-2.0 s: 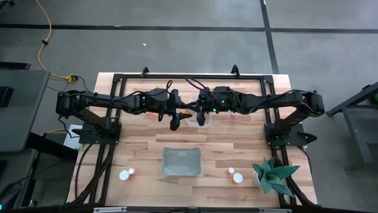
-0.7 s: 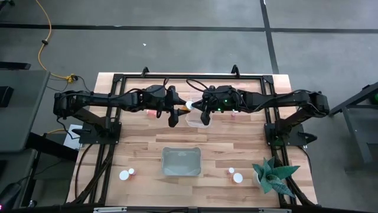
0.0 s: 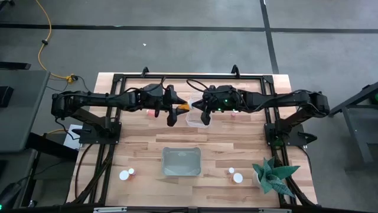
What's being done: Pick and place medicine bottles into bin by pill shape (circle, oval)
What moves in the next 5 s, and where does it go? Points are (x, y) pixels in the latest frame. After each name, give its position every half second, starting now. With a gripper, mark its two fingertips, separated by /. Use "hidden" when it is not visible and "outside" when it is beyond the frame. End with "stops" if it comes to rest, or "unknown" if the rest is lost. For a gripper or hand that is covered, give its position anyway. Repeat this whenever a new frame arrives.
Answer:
orange medicine bottle with white cap: (185, 106) (186, 105) (186, 106) (178, 113) (166, 117) (168, 120) (168, 120) (168, 121) (167, 124) stops
robot's left gripper: (188, 103)/(189, 110) (188, 103)/(189, 109) (187, 105)/(188, 111) (178, 112)/(179, 118) (167, 116)/(169, 121) (169, 119)/(171, 124) (170, 119)/(172, 124) (170, 119)/(172, 124) (168, 122)/(169, 127) (167, 125)/(168, 131) (167, 124)/(169, 131)
robot's right gripper: (192, 106)/(192, 106) (191, 105)/(191, 105) (190, 105)/(190, 105) (190, 105)/(190, 105) (187, 111)/(187, 111) (178, 122)/(178, 122) (176, 121)/(176, 121) (173, 121)/(173, 121) (178, 118)/(178, 118) stops

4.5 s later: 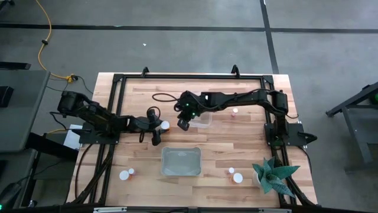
robot's left gripper: (167, 125)/(168, 131) (167, 124)/(169, 131) (167, 123)/(169, 133) (165, 122)/(167, 132) (167, 122)/(168, 130) (167, 126)/(167, 126) (168, 125)/(168, 125) (168, 123)/(168, 123) (167, 120)/(167, 120) stops
robot's right gripper: (178, 118)/(178, 118) (177, 118)/(177, 118) (177, 118)/(177, 118) (176, 119)/(176, 119) (180, 109)/(180, 109) (198, 101)/(198, 101) (211, 99)/(211, 99) stops

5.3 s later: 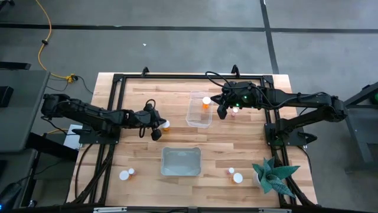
robot's right gripper: (211, 98)/(211, 98) (211, 98)/(211, 98) (211, 98)/(211, 98) (211, 98)/(211, 98) (211, 98)/(211, 98) (211, 98)/(211, 98) (195, 109)/(195, 109) (179, 123)/(179, 123) (170, 125)/(170, 125) (170, 122)/(170, 122) (172, 122)/(172, 122)

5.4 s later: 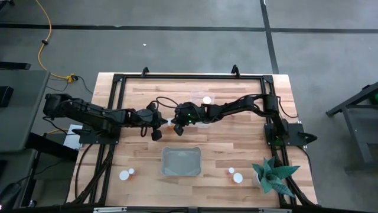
orange medicine bottle with white cap: (171, 124) (174, 120) (174, 120) (174, 120) (175, 119) (179, 114) (183, 109) (189, 105) (200, 104) stops
robot's left gripper: (167, 122)/(167, 122) (167, 119)/(167, 119) (168, 115)/(169, 117) (172, 113)/(174, 121) (174, 114)/(175, 124) (175, 115)/(175, 123) (175, 114)/(175, 121) (191, 97)/(192, 105) (198, 98)/(199, 105) (198, 97)/(200, 105) (197, 93)/(200, 104)
robot's right gripper: (174, 124)/(174, 124) (174, 116)/(174, 116) (175, 105)/(175, 105) (193, 105)/(194, 103) (202, 110)/(204, 103) (202, 110)/(205, 103) (204, 108)/(206, 101) (217, 94)/(221, 86) stops

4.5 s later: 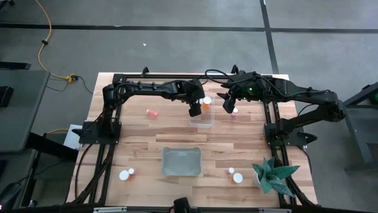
robot's left gripper: (198, 97)/(200, 105) (197, 93)/(200, 104) (184, 90)/(186, 101) (167, 97)/(167, 109) stops
robot's right gripper: (217, 94)/(221, 86) (217, 94)/(221, 86) (218, 99)/(221, 92) (218, 102)/(221, 95) (216, 116)/(219, 111) (237, 170)/(240, 163) (236, 180)/(241, 174) (235, 181)/(242, 173) (234, 180)/(241, 172) (234, 181)/(242, 173) (237, 182)/(242, 176)

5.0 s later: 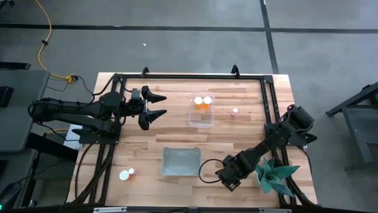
orange medicine bottle with white cap: hidden (228, 173) (213, 136) hidden hidden hidden (206, 110) stops
robot's left gripper: (167, 98)/(167, 110) (167, 98)/(167, 110) (167, 98)/(167, 110) (166, 97)/(167, 109) (167, 98)/(167, 109) (167, 98)/(167, 110) (167, 99)/(167, 110) (164, 101)/(165, 113) (165, 103)/(165, 115) (151, 130)/(152, 141) (122, 167)/(123, 179)
robot's right gripper: (237, 182)/(242, 176) (239, 183)/(243, 175) (216, 139)/(219, 133) (210, 111)/(213, 104) (208, 115)/(211, 109) (206, 114)/(210, 108) (205, 113)/(209, 104) (206, 114)/(210, 105) (208, 121)/(208, 110) stops

